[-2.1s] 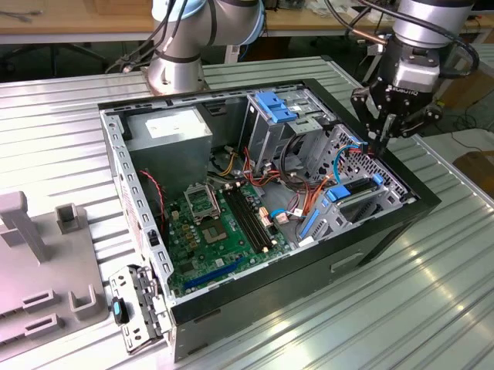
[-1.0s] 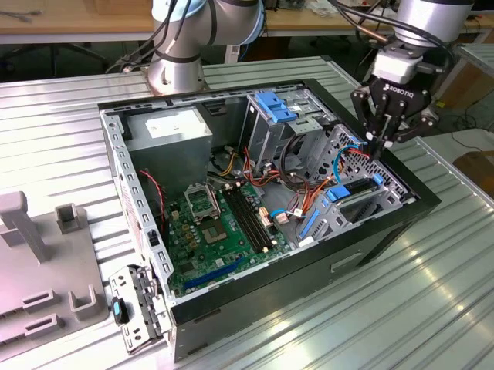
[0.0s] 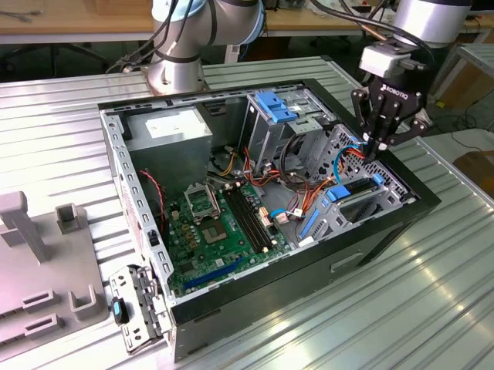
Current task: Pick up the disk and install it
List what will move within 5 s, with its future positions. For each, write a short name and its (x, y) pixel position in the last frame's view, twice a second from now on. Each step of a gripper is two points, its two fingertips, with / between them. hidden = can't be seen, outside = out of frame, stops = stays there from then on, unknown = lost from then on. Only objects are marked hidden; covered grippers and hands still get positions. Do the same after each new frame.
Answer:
power connector with red and orange wires: (360, 156) (359, 159) (359, 161) (358, 163) (357, 164) (356, 165) (357, 166) stops
gripper: (372, 153)/(376, 155) (369, 155)/(373, 157) (371, 160)/(374, 163) (371, 163)/(374, 165) (370, 165)/(373, 168) (368, 167)/(371, 169) (369, 167)/(372, 170) (369, 168)/(372, 171) stops

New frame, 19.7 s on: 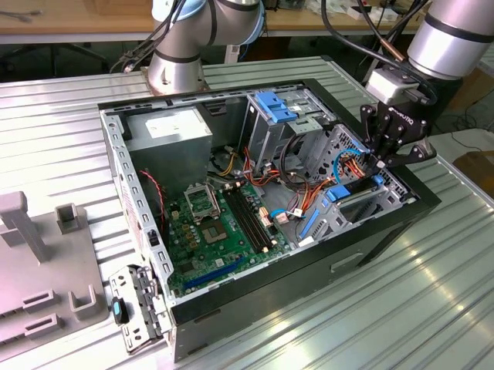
gripper: (373, 169)/(373, 170) (373, 169)/(373, 170) (373, 169)/(373, 170) (377, 164)/(377, 164) (386, 151)/(387, 151) (396, 138)/(396, 138) (399, 134)/(399, 134) (389, 134)/(390, 134) (389, 137)/(390, 138) (383, 137)/(391, 143) (372, 141)/(387, 152)

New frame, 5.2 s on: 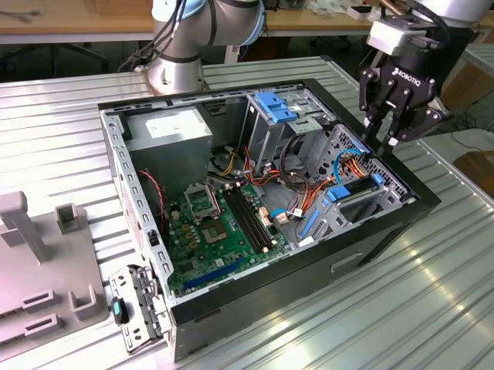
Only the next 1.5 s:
gripper: (368, 141)/(383, 152) (361, 143)/(374, 154) (360, 145)/(373, 155) (363, 148)/(369, 153)

